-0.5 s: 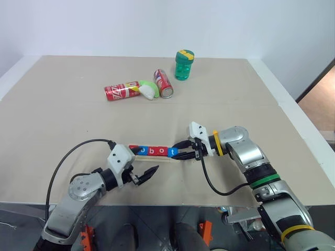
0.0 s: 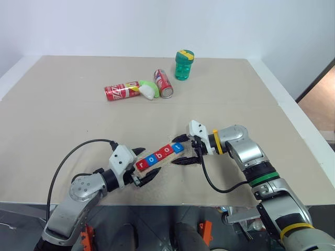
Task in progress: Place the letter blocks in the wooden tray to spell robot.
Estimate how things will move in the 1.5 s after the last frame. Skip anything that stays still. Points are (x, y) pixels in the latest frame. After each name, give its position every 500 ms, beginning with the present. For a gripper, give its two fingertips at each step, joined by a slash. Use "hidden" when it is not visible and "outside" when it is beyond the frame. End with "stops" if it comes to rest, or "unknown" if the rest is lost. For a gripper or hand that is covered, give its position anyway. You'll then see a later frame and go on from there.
right gripper: (172, 141)/(171, 162) (181, 131)/(177, 146) (181, 144)/(180, 149) (180, 150)/(178, 151)

